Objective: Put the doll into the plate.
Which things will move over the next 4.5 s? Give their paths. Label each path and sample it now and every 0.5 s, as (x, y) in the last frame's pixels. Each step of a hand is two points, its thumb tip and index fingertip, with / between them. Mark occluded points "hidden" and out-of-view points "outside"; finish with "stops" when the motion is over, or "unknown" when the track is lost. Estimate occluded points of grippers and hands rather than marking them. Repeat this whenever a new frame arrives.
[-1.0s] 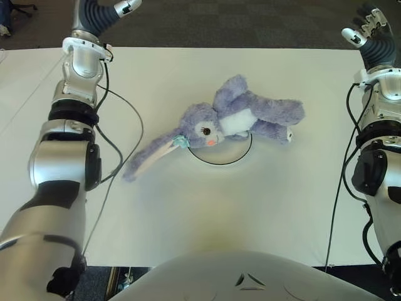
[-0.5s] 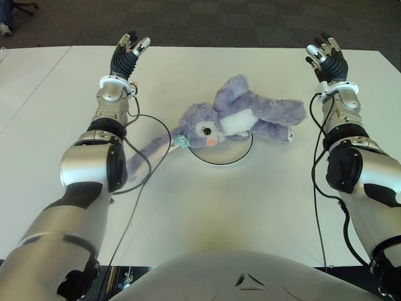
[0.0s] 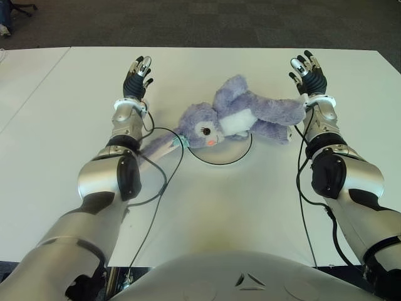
left robot hand: (149, 58)/(141, 56) (143, 78)/(136, 75) (146, 88)/(140, 81) (146, 88)/(143, 78) (155, 92)/(148, 84) (163, 95)/(151, 86) (172, 98)/(154, 87) (174, 99)/(156, 88) (176, 101)/(157, 88) (179, 102)/(159, 88)
right robot hand: (292, 60)/(306, 51) (300, 61)/(314, 54) (303, 79)/(314, 66) (281, 93)/(297, 78) (271, 93)/(283, 81) (266, 95)/(278, 84) (262, 98)/(275, 87) stops

